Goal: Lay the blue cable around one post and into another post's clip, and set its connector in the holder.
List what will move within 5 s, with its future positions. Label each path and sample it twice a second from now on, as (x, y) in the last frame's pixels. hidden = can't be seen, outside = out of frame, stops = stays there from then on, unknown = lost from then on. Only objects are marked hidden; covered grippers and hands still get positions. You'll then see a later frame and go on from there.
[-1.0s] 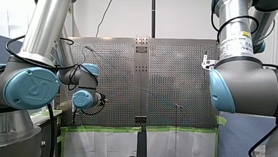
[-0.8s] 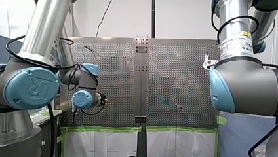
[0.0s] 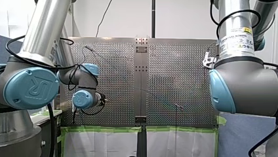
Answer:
robot's left gripper: (103, 100) (103, 100) (102, 101) (107, 97) (108, 94) (106, 94) (105, 94) (102, 94) (98, 95) (93, 97) (88, 97)
robot's right gripper: (217, 64) (207, 67) (196, 76) (184, 78) (174, 83) (164, 87) (153, 95) (141, 96) (134, 96) (130, 96) (136, 96)

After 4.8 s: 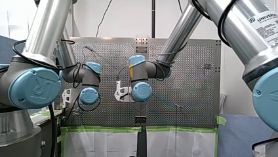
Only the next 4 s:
robot's right gripper: (134, 96) (139, 96) stops

